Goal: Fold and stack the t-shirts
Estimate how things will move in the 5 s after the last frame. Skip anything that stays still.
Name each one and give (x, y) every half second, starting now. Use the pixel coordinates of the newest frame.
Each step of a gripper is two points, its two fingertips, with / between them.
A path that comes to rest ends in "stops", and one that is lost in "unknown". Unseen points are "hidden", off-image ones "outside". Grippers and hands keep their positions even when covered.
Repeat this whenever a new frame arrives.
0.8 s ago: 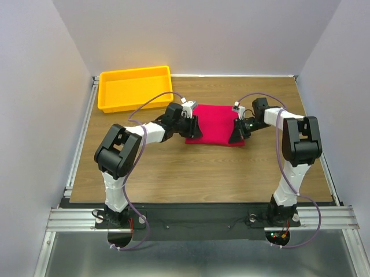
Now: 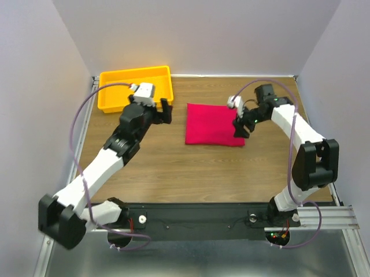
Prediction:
folded red t-shirt: (215, 125) (215, 125) (215, 125) (218, 123) (227, 118) (245, 109) (262, 100) (273, 95) stops
robot's left gripper: (152, 103)/(172, 106) (138, 129)/(157, 128) (138, 129)/(156, 129) (138, 131)/(157, 130) (140, 131)/(158, 131) (143, 132)/(161, 131) (146, 133)/(164, 132) (148, 133)/(165, 133) stops
robot's right gripper: (233, 137)/(236, 126) (213, 147)/(214, 134) (214, 143)/(216, 133) (216, 140)/(217, 137) (237, 131)/(237, 131) (263, 122)/(263, 121) (275, 109)/(275, 109) (277, 108)/(283, 95) (278, 93)/(279, 92) (275, 109)/(276, 108) (278, 101)/(286, 98)

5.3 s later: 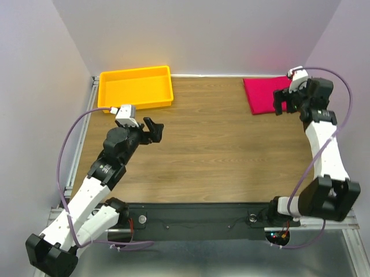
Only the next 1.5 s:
robot's left gripper: (144, 124)/(162, 124) (130, 122)/(149, 120) (127, 125)/(146, 123) (128, 127)/(147, 126)
robot's right gripper: (274, 103)/(294, 96) (275, 123)/(296, 124) (278, 122)/(300, 126) (283, 124)/(304, 130)

